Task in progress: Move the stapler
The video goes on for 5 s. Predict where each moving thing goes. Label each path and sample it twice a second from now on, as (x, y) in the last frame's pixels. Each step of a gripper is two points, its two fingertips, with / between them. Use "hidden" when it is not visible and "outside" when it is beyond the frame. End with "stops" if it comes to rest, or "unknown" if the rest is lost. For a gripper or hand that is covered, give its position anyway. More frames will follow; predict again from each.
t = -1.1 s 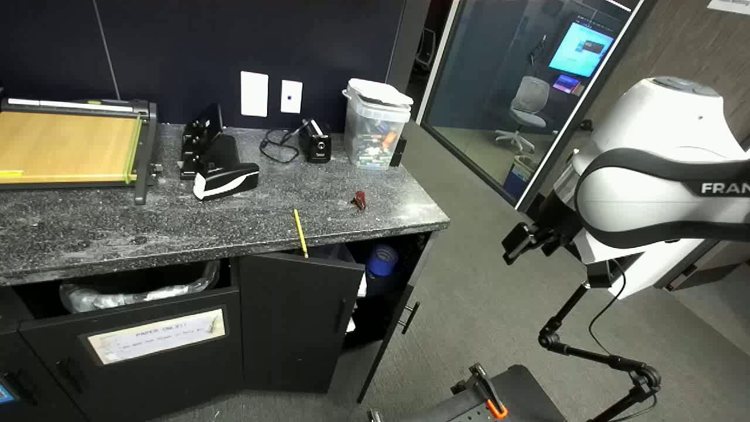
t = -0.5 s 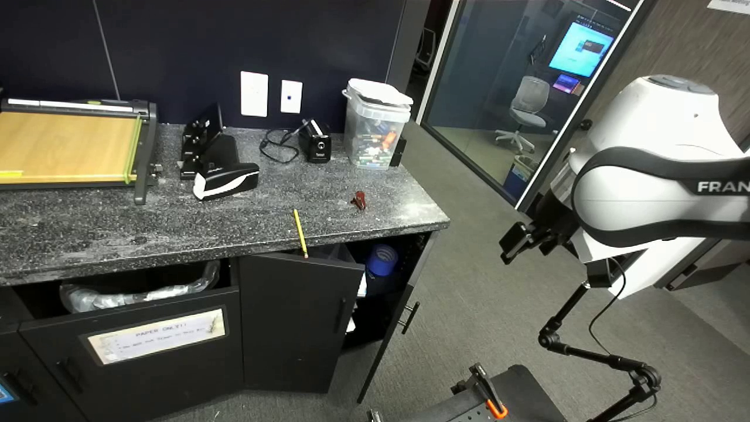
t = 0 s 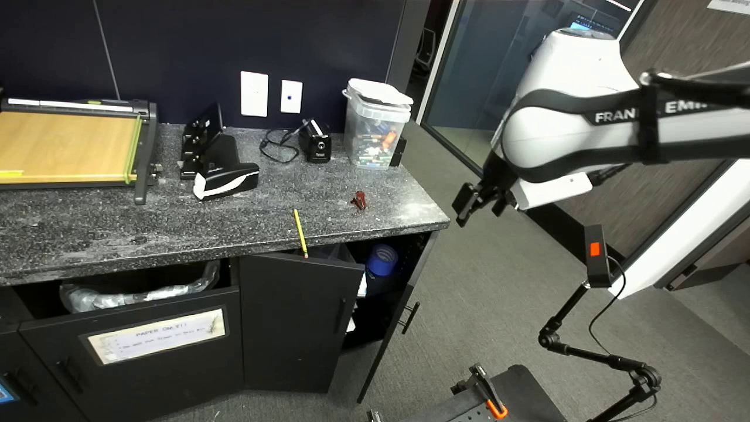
gripper: (496, 213)/(463, 222) (449, 186)/(418, 193) (421, 189)/(392, 194) (402, 203)/(374, 206) (393, 210)/(365, 213) (388, 207)/(360, 209) (384, 204)/(357, 206) (379, 210)/(351, 210) (374, 206)/(349, 203) (369, 202)/(359, 201) (372, 195)/(363, 194)

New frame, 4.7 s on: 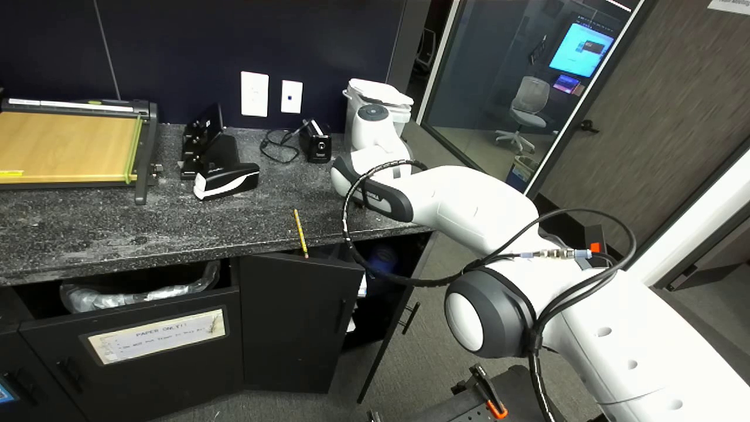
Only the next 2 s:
small red staple remover: (359, 200) (386, 198) (414, 200) (428, 208) (428, 210)
gripper: (368, 201)/(359, 200) (385, 192)/(377, 191) (422, 204)/(414, 202) (436, 210)/(428, 208) (442, 215)/(423, 209)

